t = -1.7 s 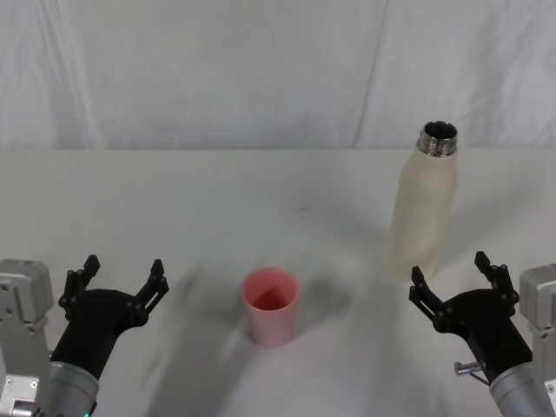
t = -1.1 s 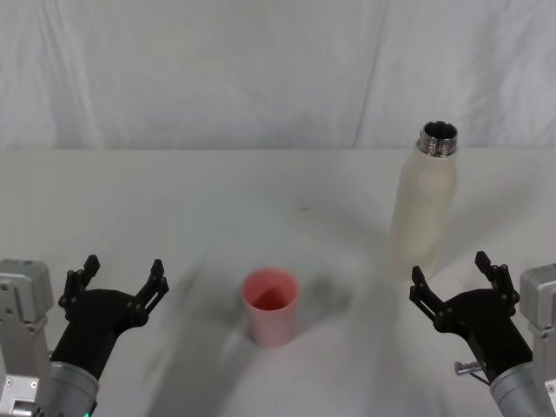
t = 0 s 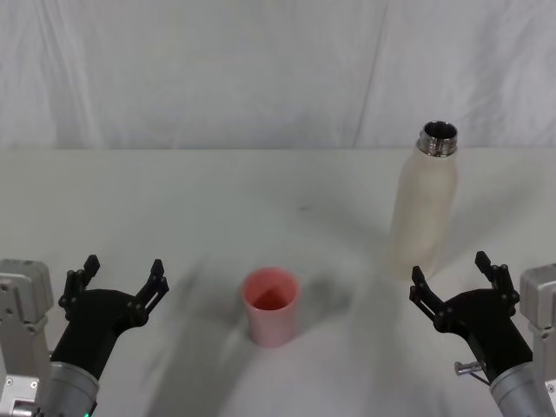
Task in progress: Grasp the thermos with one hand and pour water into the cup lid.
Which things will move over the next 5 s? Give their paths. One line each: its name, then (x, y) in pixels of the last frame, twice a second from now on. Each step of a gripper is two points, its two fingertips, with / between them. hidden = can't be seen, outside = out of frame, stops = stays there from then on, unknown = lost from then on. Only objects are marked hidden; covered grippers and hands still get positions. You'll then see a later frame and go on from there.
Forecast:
robot's right gripper: (416, 265)/(476, 253) (416, 265)/(476, 253) (416, 265)/(476, 253) (416, 265)/(476, 253) (416, 264)/(474, 253) (420, 256)/(475, 246) (423, 239)/(476, 229) (422, 229)/(475, 219) (412, 231)/(463, 219) (405, 231)/(455, 219) (401, 227)/(450, 217)

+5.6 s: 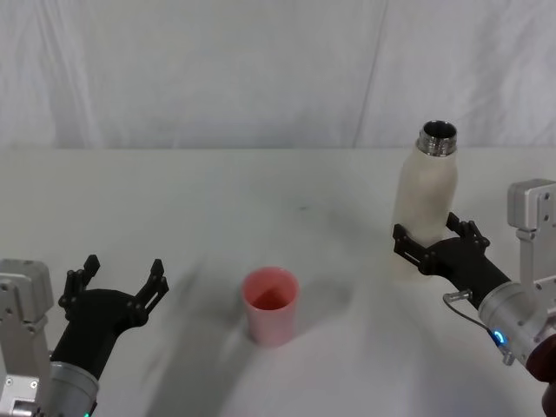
cream thermos bottle: (423, 206) (423, 206) (425, 204) (426, 203) (426, 203) (429, 199) (433, 193) (436, 188) (429, 187) (417, 195) (401, 215)
robot's right gripper: (396, 224)/(444, 215) (393, 222)/(441, 213) (390, 217)/(437, 208) (392, 216)/(439, 207) (393, 215)/(438, 207) (393, 215)/(438, 207) (397, 211)/(442, 202) (403, 205)/(451, 191) (400, 208)/(449, 184) (395, 219)/(441, 186) (385, 233)/(426, 193)

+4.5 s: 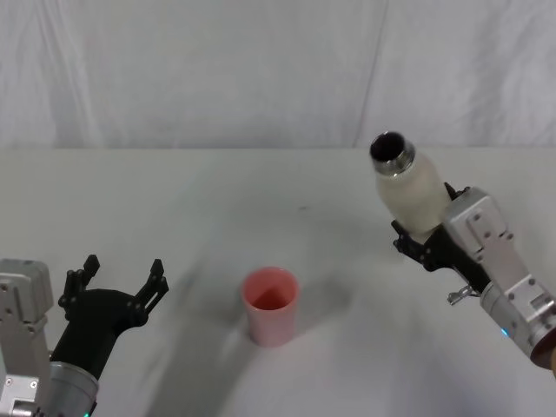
cream thermos bottle: (417, 195) (401, 215) (387, 222) (380, 227) (374, 230) (369, 228) (364, 226) (359, 227) stops
robot's right gripper: (395, 219)/(441, 186) (385, 233)/(426, 193) (379, 239)/(414, 196) (373, 244)/(402, 198) (372, 244)/(395, 197) (369, 240)/(390, 193) (366, 238)/(385, 191) (363, 238)/(378, 191) (363, 237)/(376, 191) stops

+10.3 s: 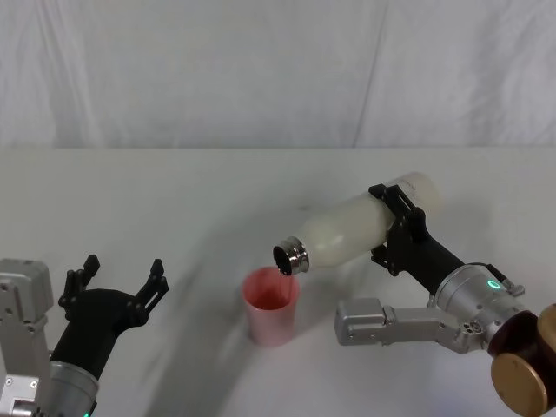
cream thermos bottle: (355, 225) (356, 224) (356, 223) (356, 224) (356, 224) (355, 223) (363, 208) (377, 195) (395, 187) (409, 184) (416, 184)
robot's right gripper: (362, 233)/(372, 187) (362, 232)/(372, 187) (362, 231)/(372, 186) (362, 232)/(372, 187) (361, 234)/(371, 188) (358, 233)/(373, 187) (356, 223)/(382, 175) (360, 212)/(397, 167) (372, 204)/(416, 163) (385, 202)/(432, 169) (386, 206)/(433, 180)

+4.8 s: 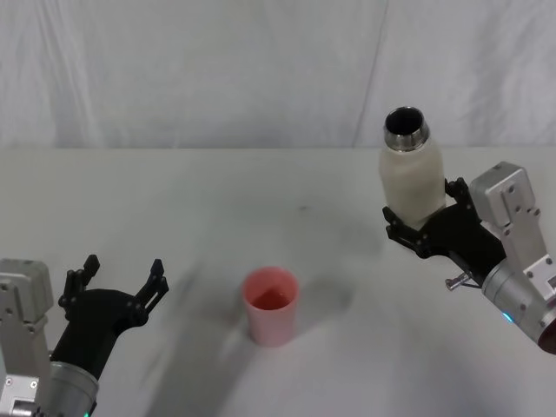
cream thermos bottle: (414, 183) (418, 186) (421, 188) (424, 190) (420, 194) (418, 195) (415, 197) (414, 198) (415, 201) stops
robot's right gripper: (386, 206)/(432, 177) (388, 200)/(434, 179) (388, 199)/(432, 185) (391, 206)/(433, 195) (388, 211)/(431, 199) (386, 211)/(429, 199) (383, 213)/(426, 201) (383, 215)/(425, 202) (382, 215)/(427, 202) stops

